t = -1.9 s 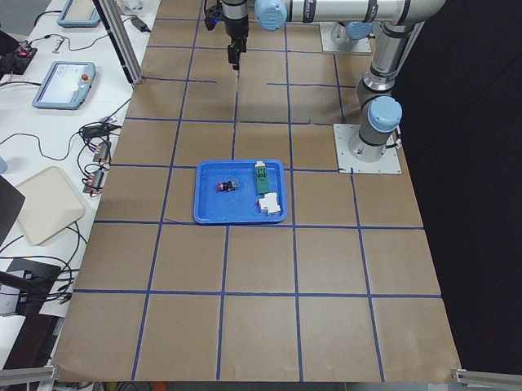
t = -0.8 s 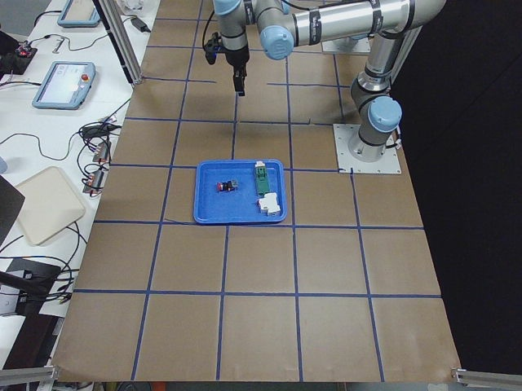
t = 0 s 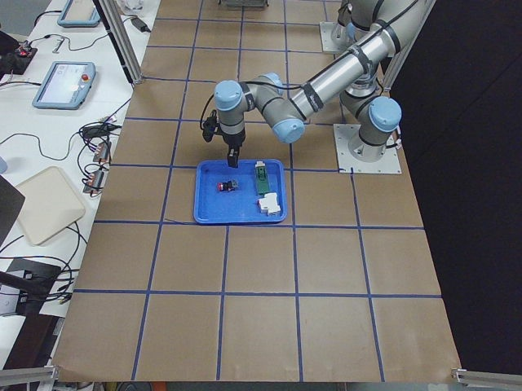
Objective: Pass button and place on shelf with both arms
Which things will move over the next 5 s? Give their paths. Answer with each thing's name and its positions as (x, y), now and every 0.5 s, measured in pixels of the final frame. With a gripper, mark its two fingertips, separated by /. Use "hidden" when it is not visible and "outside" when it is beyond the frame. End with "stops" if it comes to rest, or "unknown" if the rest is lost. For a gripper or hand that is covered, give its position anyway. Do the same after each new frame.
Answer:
red and black push button: (228, 186) (228, 186) (228, 186) (224, 178) (221, 169) (217, 158) (215, 132) (218, 95) (225, 60) (232, 26) (237, 7)
robot's left gripper: (236, 168)/(240, 149) (236, 191)/(240, 172) (236, 197)/(239, 178) (234, 194)/(237, 183) (226, 189)/(230, 181) (218, 167)/(225, 161) (213, 130)/(222, 126) (217, 92)/(226, 89) (221, 60)/(230, 58) (226, 28)/(236, 27) (235, 9)/(245, 9)

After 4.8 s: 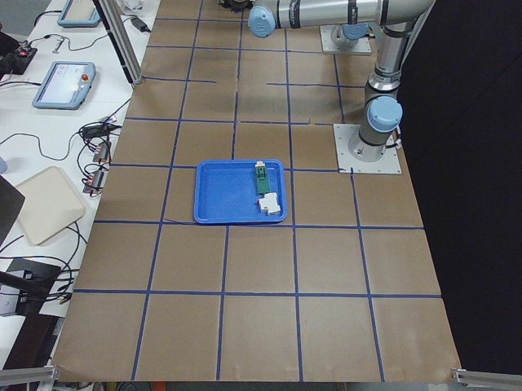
robot's left gripper: (231, 15)/(240, 15) (240, 1)/(250, 2) (244, 1)/(253, 2) outside/(254, 0) outside (248, 0)/(257, 1) (248, 1)/(257, 2) outside/(257, 1) outside/(257, 0) outside (230, 5)/(251, 3)

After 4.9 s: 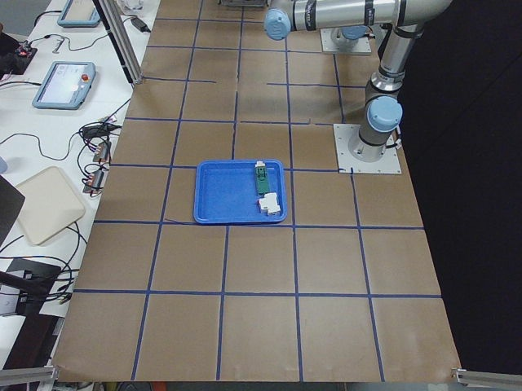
robot's left gripper: (231, 2)/(253, 0) (225, 28)/(245, 22) (228, 54)/(245, 45) (235, 72)/(245, 58) (242, 78)/(250, 63) (245, 84)/(252, 70) (244, 82)/(245, 66) (242, 73)/(239, 55) (240, 70)/(238, 53) stops

